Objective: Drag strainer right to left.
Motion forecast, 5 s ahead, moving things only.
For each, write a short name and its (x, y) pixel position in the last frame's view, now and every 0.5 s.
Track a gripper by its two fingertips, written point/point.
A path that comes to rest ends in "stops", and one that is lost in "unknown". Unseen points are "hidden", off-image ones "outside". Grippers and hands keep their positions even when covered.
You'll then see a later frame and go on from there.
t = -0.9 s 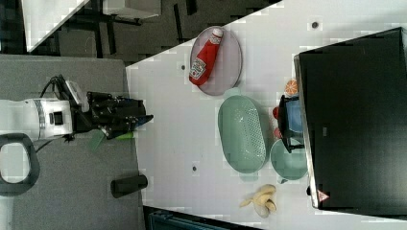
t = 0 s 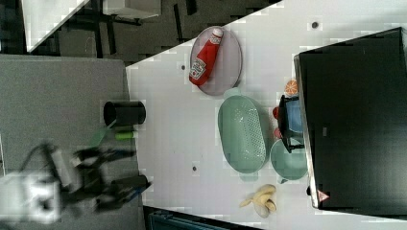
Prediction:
green oval strainer: (242, 134) (242, 134) (242, 134) (239, 136) (234, 140) (226, 144) (216, 145) (204, 146) (192, 147) (183, 147) (173, 148)
robot gripper: (136, 153)/(152, 183) (173, 138)/(185, 167) (211, 123)/(218, 150) (227, 121)/(232, 146) (228, 126)/(232, 150) (224, 130)/(228, 154) (212, 132)/(214, 155) (198, 131)/(200, 154) (187, 132)/(188, 154) (179, 134)/(180, 155) (171, 136)/(172, 156)

